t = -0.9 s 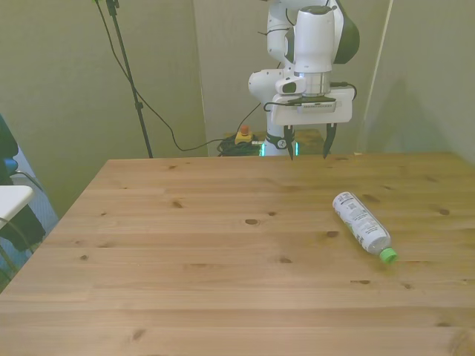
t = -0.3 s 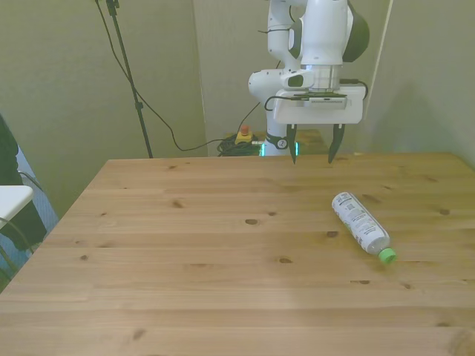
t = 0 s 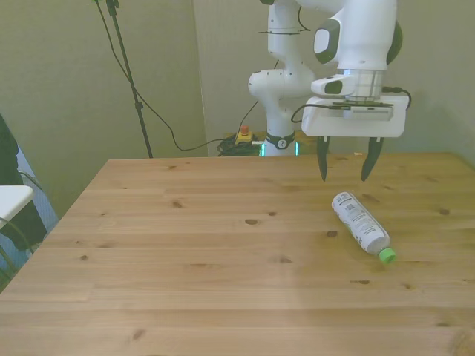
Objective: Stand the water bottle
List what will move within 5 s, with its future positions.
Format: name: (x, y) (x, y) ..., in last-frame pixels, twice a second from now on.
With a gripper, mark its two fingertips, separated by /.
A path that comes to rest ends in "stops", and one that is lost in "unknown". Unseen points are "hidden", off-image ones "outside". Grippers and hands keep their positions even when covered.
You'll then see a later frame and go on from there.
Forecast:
water bottle with green cap: (362, 225) (362, 225) (362, 225) (362, 225) (361, 225) (360, 223) (355, 211) (347, 201) (327, 195) (299, 207) (292, 224)
gripper: (321, 173)/(356, 173) (351, 210)/(392, 211) (366, 249)/(405, 250) (360, 255)/(398, 257) (361, 254)/(389, 256) (360, 254)/(372, 256) (365, 232)/(378, 235) (336, 188)/(349, 193) (323, 177)/(335, 182) (294, 175)/(305, 182) (289, 188)/(300, 196)

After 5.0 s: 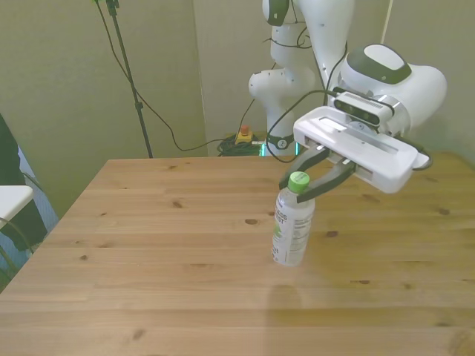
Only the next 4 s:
water bottle with green cap: (292, 224) (310, 266) (318, 289) (318, 291) (312, 282) (308, 278) stops
gripper: (289, 188)/(300, 196) (306, 227)/(319, 237) (317, 250)/(330, 261) (318, 255)/(331, 265) (313, 241)/(333, 258) (307, 222)/(349, 254) (328, 176)/(377, 197) (331, 160)/(375, 169) (323, 144)/(360, 145)

